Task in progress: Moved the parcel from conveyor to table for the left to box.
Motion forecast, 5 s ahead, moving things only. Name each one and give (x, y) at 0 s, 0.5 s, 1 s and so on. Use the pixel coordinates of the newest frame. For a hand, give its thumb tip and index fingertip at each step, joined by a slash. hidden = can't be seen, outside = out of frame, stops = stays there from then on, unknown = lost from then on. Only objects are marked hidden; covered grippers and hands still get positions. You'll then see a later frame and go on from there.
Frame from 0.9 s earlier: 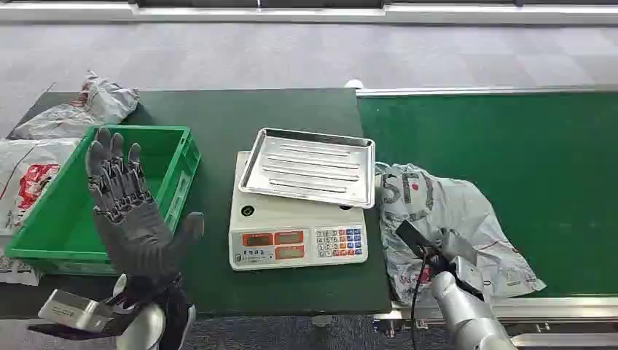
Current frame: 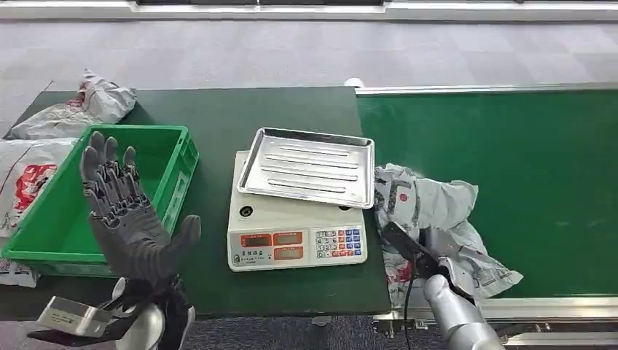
grey plastic parcel with red print: (439, 235) (412, 202) (385, 170) (357, 137) (311, 164) (264, 190) (246, 201) (246, 201) (243, 201) (234, 203) (230, 185)
left robot hand: (193, 219)/(130, 149) (192, 217)/(130, 149) (191, 215)/(130, 148) (189, 213)/(129, 148) (188, 209)/(127, 145) (186, 205)/(124, 142) (228, 187)/(206, 128) (252, 179)/(264, 127) (248, 179)/(264, 141) (245, 176)/(254, 150) (240, 162)/(244, 139)
right robot hand: (417, 242)/(428, 229) (391, 203)/(405, 189) (366, 164)/(382, 149) (340, 126)/(359, 108) (315, 124)/(331, 90) (290, 122)/(302, 71) (482, 126)/(487, 144) (617, 134)/(617, 200) (606, 139)/(617, 198) (582, 141)/(617, 192) (569, 144)/(617, 191)

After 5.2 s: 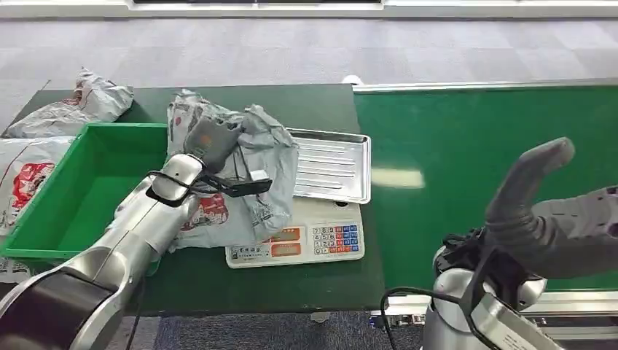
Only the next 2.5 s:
grey plastic parcel with red print: (230, 172) (176, 97) (116, 133) (87, 147) (99, 164) (97, 164)
left robot hand: (238, 155)/(241, 130) (170, 93)/(157, 64) (114, 114)/(95, 89) (60, 135)/(37, 114) (43, 158)/(10, 135) (33, 173)/(4, 153)
right robot hand: (567, 146)/(617, 191) (562, 144)/(617, 186) (561, 146)/(617, 186) (550, 141)/(617, 186) stops

